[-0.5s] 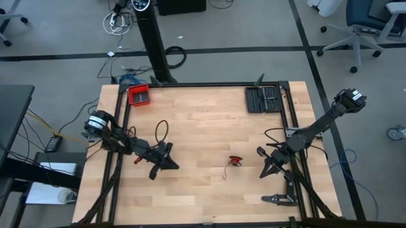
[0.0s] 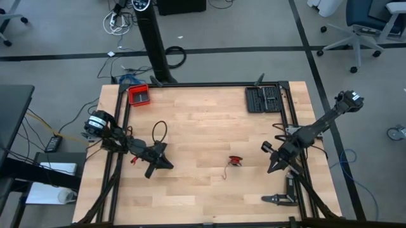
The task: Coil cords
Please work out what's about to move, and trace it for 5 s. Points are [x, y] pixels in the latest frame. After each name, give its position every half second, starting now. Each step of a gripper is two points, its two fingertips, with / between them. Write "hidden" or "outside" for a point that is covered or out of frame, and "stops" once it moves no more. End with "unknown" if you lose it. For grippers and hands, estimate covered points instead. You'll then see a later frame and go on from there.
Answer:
robot's left gripper: [173, 168]/[173, 168] [176, 168]/[175, 169] [173, 167]/[172, 168] [170, 165]/[169, 166] [164, 164]/[164, 165] [163, 163]/[163, 163] [160, 159]/[160, 160] [159, 157]/[159, 158] stops
robot's right gripper: [267, 172]/[267, 172] [271, 170]/[271, 170] [269, 171]/[269, 170] [267, 171]/[267, 170] [270, 169]/[270, 168] [269, 167]/[269, 167] [260, 155]/[260, 154] [253, 135]/[253, 135] [253, 129]/[253, 129] stops

